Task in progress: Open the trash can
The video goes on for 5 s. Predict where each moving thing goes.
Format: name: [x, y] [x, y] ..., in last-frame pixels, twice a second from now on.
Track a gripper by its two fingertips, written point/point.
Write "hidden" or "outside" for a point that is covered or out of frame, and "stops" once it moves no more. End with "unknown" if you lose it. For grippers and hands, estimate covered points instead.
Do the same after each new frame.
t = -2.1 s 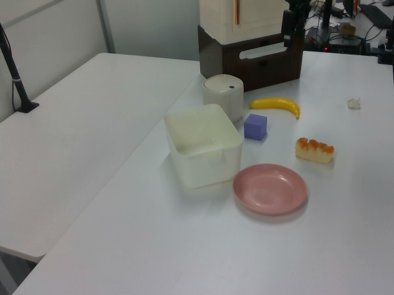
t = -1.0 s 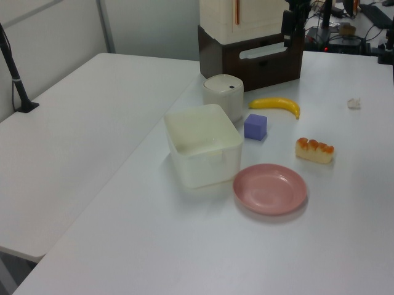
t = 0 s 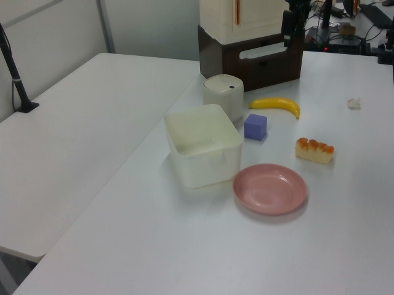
gripper: [298, 37]/[288, 47] [298, 37]/[288, 47] [297, 38]/[287, 48] [297, 41]/[287, 51] [287, 43]/[278, 53] [261, 67]/[260, 67] [245, 63]/[245, 63] [233, 67]/[233, 67] [231, 72]/[231, 72] [231, 80]/[231, 80] [232, 79]/[232, 79]

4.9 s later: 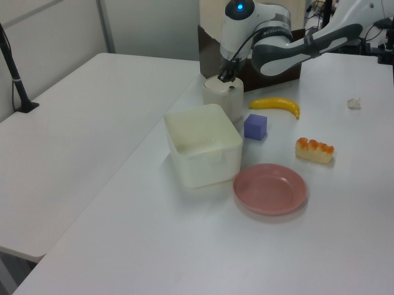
white trash can lid: [223, 83] [223, 83] [223, 83] [223, 83] [223, 83] [223, 83] [223, 83] [223, 84] [222, 82] [213, 66] [213, 66]
gripper: [232, 79]/[232, 79] [233, 81]/[233, 81] [234, 82]/[233, 82] [234, 82]/[233, 82] [233, 79]/[233, 80] [233, 79]/[233, 79] [232, 82]/[232, 82] [232, 84]/[232, 85] [231, 81]/[231, 81] [237, 49]/[236, 49] [241, 43]/[241, 43]

